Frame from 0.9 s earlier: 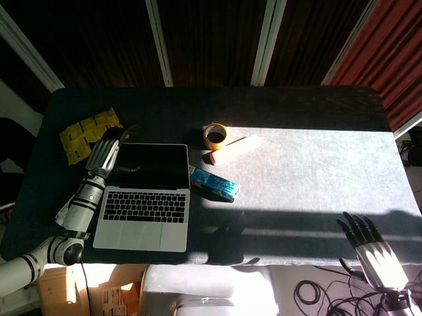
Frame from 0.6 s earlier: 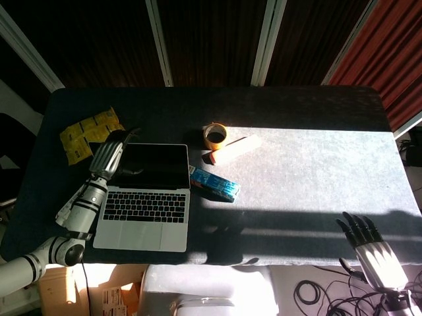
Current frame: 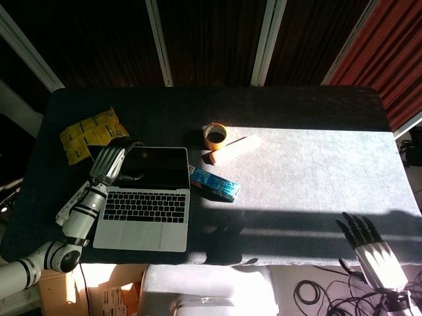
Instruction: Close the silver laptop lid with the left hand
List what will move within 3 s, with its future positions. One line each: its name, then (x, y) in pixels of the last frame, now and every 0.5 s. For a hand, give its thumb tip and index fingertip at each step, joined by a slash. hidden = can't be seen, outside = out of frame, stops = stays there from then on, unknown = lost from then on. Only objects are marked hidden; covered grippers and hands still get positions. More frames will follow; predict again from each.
silver laptop: (143, 198) (141, 206) (141, 215) (141, 221) (142, 221) stops
left hand: (143, 176)/(144, 144) (140, 190)/(143, 161) (134, 222)/(142, 196) (129, 254)/(141, 231) (127, 272)/(142, 248) (127, 278)/(144, 248) (123, 271)/(138, 234)

